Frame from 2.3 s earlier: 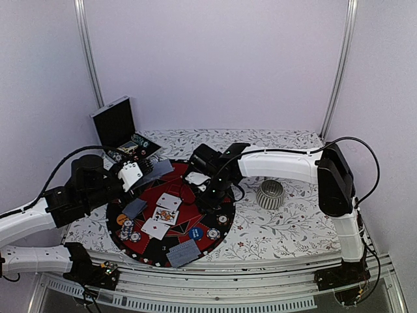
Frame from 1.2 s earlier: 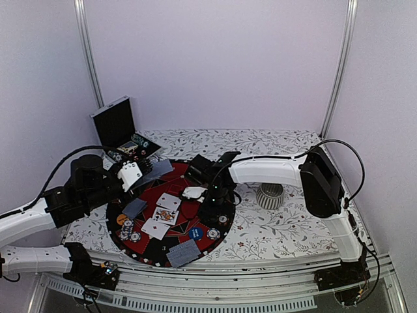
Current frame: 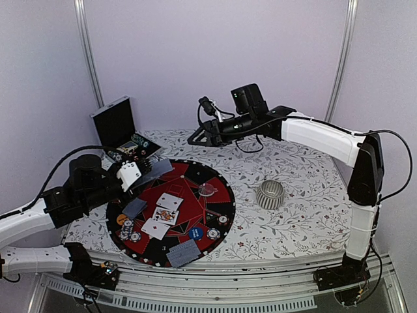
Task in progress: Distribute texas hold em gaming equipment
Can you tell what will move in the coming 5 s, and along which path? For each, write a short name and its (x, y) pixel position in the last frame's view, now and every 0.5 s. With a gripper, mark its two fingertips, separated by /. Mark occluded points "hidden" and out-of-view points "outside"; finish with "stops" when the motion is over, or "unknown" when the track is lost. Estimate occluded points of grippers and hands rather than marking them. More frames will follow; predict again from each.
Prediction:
blue-backed playing card: (158, 169) (158, 169) (158, 169) (166, 151) (176, 130) (181, 155) (171, 183) (172, 186) (172, 187) (174, 189) (175, 190)
right gripper: (188, 140)/(190, 143) (164, 154)/(166, 158) (164, 159)/(166, 162) (175, 141)/(176, 144) (187, 119)/(189, 122) (191, 149)/(192, 152) (180, 178)/(181, 181) (180, 181)/(181, 184) (180, 180)/(182, 185) (180, 168)/(185, 178) (180, 141)/(191, 159)

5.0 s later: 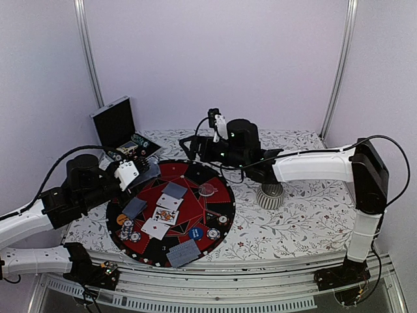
blue-backed playing card: (147, 173) (148, 173) (149, 176) (149, 178) (150, 180) (151, 179) (153, 176) (158, 168) (163, 158) (169, 147) (173, 150)
right gripper: (180, 141)/(191, 159) (164, 129)/(189, 144) (155, 166)/(161, 170) (152, 169)/(159, 173) (150, 173)/(158, 176) (151, 172)/(157, 176) (154, 169)/(158, 173) (160, 162)/(162, 165) (168, 150)/(169, 153) (175, 138)/(176, 141) (180, 143)/(181, 147)

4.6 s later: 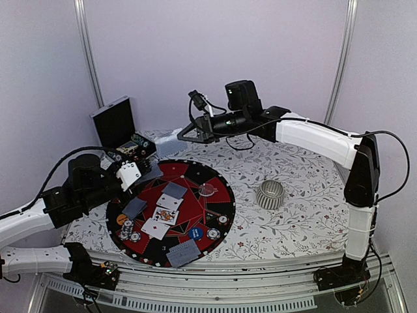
blue-backed playing card: (171, 144) (174, 153) (178, 161) (180, 167) (181, 171) (182, 174) stops
deck of blue-backed cards: (148, 175) (147, 175) (147, 174) (147, 174) (147, 174) (147, 174) (147, 174) (148, 176) (162, 170) (195, 153) (238, 158)
left gripper: (150, 168)/(148, 181) (150, 167)/(147, 180) (149, 167)/(147, 180) (148, 167)/(146, 179) (148, 167)/(146, 179) (147, 167)/(146, 179) (148, 167)/(146, 181) (148, 167)/(146, 183) (149, 167)/(145, 188) (150, 166)/(144, 198) (153, 167)/(146, 200)
right gripper: (177, 135)/(179, 138) (180, 147)/(182, 150) (184, 158)/(185, 161) (184, 158)/(188, 163) (183, 149)/(191, 156) (182, 140)/(194, 150) (173, 145)/(186, 154) (158, 159)/(169, 167) (164, 162)/(171, 168) (200, 146)/(202, 150) (242, 153)/(244, 157)

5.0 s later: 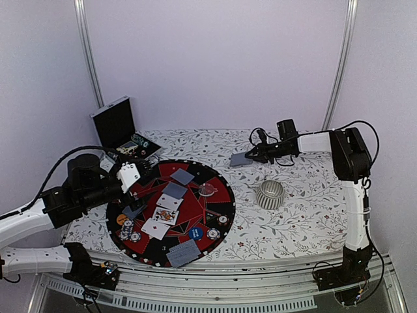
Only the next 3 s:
left gripper: (153, 168)/(146, 200) (153, 167)/(146, 200) (154, 166)/(147, 200) (139, 153)/(134, 179) (121, 151)/(120, 168) (114, 168)/(118, 185) (111, 165)/(116, 185)
right gripper: (246, 154)/(247, 158) (252, 151)/(259, 157) (259, 149)/(272, 157) (287, 137)/(297, 150) (319, 140)/(321, 160) (323, 167)/(321, 187) (317, 163)/(315, 183)

